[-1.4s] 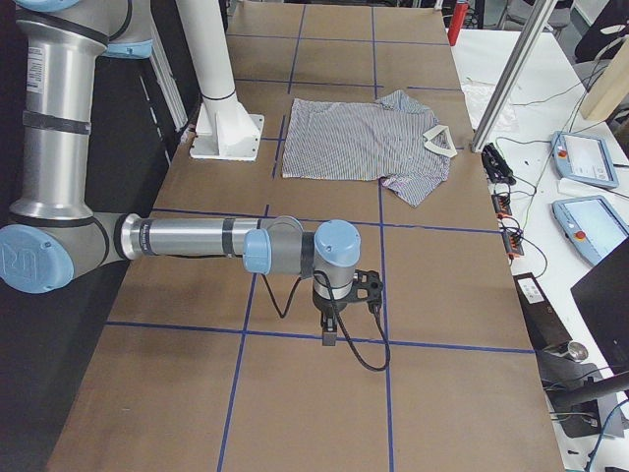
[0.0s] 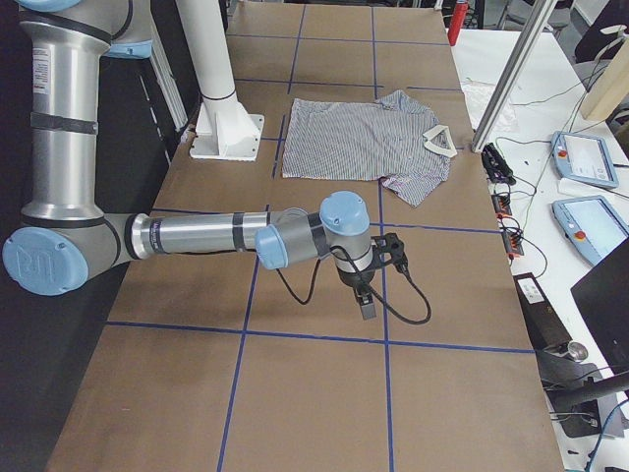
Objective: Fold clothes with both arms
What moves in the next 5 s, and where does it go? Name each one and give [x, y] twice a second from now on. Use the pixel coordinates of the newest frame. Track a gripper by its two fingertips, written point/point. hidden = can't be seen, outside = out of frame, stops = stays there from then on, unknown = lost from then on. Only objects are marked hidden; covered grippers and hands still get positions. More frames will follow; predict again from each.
robot's left gripper: outside outside outside outside outside/[383, 3] stops
robot's right gripper: [361, 280]/[373, 311] [381, 272]/[397, 301] [390, 254]/[402, 284] [392, 244]/[403, 273] [417, 200]/[423, 227] [418, 179]/[421, 200] [420, 177]/[422, 194] [415, 189]/[417, 204] [412, 196]/[414, 208] stops

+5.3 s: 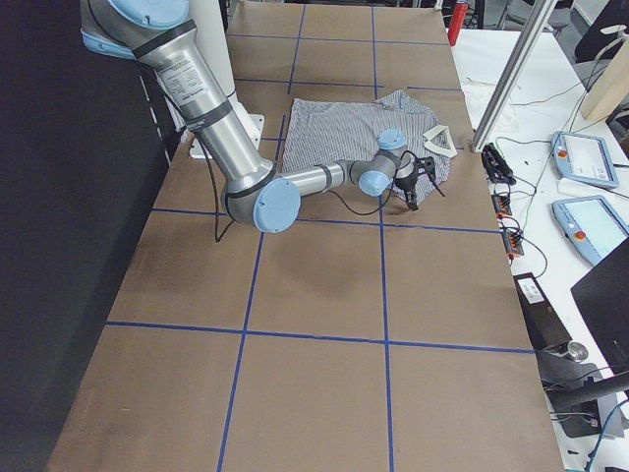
robot's left gripper: outside/[384, 3] outside/[384, 3] outside/[384, 3] outside/[384, 3] outside/[384, 3] outside/[385, 4] [404, 17]/[393, 25] [414, 47]/[410, 55] [414, 67]/[414, 75] [403, 84]/[404, 92] [401, 87]/[402, 95]
robot's right gripper: [414, 199]/[415, 209] [414, 201]/[415, 207] [417, 197]/[417, 197] [416, 166]/[416, 167] [414, 151]/[414, 152] [412, 144]/[411, 149] [424, 128]/[426, 145] [433, 158]/[440, 177] [434, 167]/[442, 188] stops

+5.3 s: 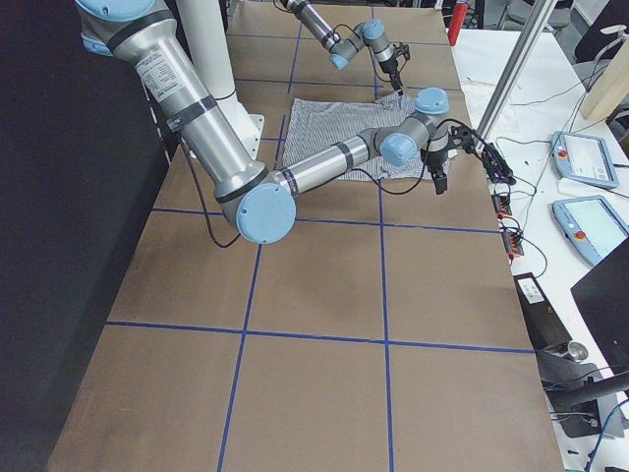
robot's left gripper: [400, 89]/[401, 96] [400, 90]/[400, 97] [400, 94]/[400, 94] [405, 94]/[405, 94] [406, 106]/[406, 106] [404, 120]/[404, 121] [399, 111]/[398, 121] [379, 91]/[375, 100] [342, 86]/[338, 93] [312, 91]/[310, 98] [304, 95]/[303, 101]
robot's right gripper: [431, 172]/[439, 193] [430, 173]/[438, 194] [430, 172]/[438, 193] [430, 172]/[438, 193] [430, 172]/[438, 193] [429, 173]/[437, 194] [424, 165]/[431, 186] [375, 140]/[376, 161] [317, 133]/[313, 152] [305, 134]/[301, 154] [305, 134]/[301, 153]

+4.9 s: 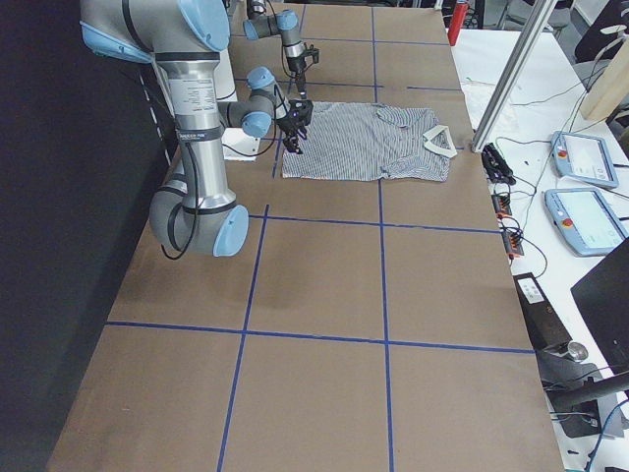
robot's right gripper: [305, 134]/[301, 153] [305, 134]/[301, 153] [306, 134]/[301, 153] [306, 134]/[302, 153] [306, 133]/[301, 153] [306, 133]/[302, 153] [306, 133]/[302, 153] [301, 144]/[297, 159] [297, 164]/[293, 174] [294, 166]/[291, 176] [292, 167]/[290, 176]

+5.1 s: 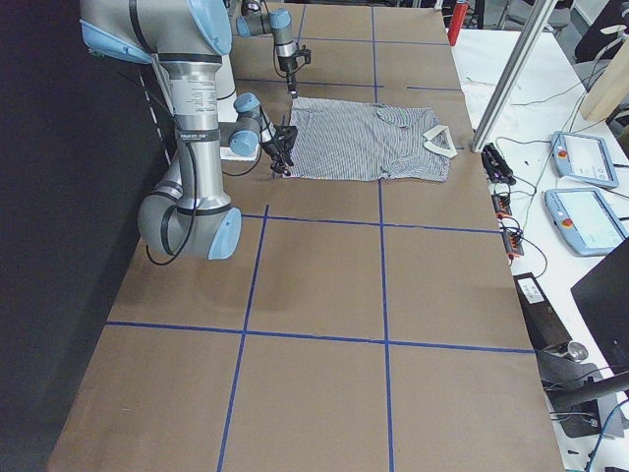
striped polo shirt: [365, 142] [365, 142] [365, 142] [365, 142] [365, 142] [365, 142] [361, 140] [354, 137] [350, 135] [359, 137] [368, 139]
robot's left gripper: [295, 100]/[295, 100] [295, 100]/[295, 100] [295, 100]/[295, 100] [295, 99]/[295, 100] [295, 100]/[295, 100] [295, 100]/[295, 100] [295, 100]/[295, 100] [289, 90]/[289, 90] [283, 61]/[283, 61] [331, 56]/[331, 56] [368, 61]/[368, 61]
robot's right gripper: [292, 167]/[289, 176] [292, 168]/[289, 176] [291, 172]/[291, 172] [290, 168]/[290, 168] [288, 168]/[284, 178] [287, 170]/[285, 178] [287, 173]/[287, 174] [286, 158]/[285, 158] [276, 134]/[276, 134] [320, 125]/[320, 125] [367, 134]/[367, 134]

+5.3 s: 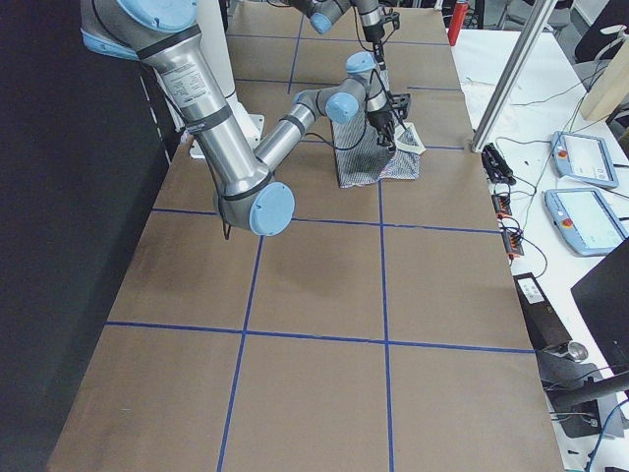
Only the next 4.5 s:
robot's left gripper: [382, 70]/[382, 70] [395, 84]/[395, 84] [392, 96]/[392, 96] [383, 86]/[382, 94] [354, 93]/[352, 101] [341, 103]/[341, 108] [339, 105]/[338, 110] [337, 108]/[336, 113] stops
robot's right gripper: [392, 150]/[392, 150] [412, 161]/[412, 162] [412, 170]/[412, 171] [414, 158]/[414, 171] [415, 158]/[417, 177] [414, 159]/[417, 178] stops

